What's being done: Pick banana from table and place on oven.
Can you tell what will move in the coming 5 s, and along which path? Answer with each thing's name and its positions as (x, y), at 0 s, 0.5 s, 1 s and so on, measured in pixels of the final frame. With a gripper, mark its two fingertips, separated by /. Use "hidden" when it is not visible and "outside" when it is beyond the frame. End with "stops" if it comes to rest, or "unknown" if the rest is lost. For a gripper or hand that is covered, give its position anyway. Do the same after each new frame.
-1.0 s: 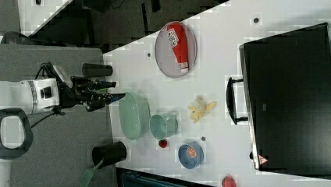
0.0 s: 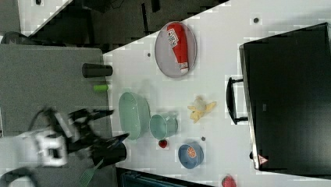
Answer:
yellow plush peeled banana: (201, 109) (202, 109) (202, 109) (203, 109) (182, 108) (160, 107) (163, 106) (204, 106) (246, 108) (285, 121) (285, 121)
black two-finger gripper: (114, 112)/(129, 134) (142, 110)/(154, 128) (169, 109)/(180, 122) (197, 108)/(205, 116) (177, 106)/(185, 114) (154, 105)/(162, 111) (156, 104)/(165, 110) (196, 103)/(204, 110) (236, 106)/(244, 114) (267, 119)/(278, 127) (244, 110)/(255, 115)

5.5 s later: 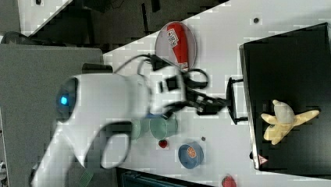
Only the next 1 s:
black two-finger gripper: (220, 101)/(231, 103) (165, 102)/(177, 111) (110, 103)/(124, 120)

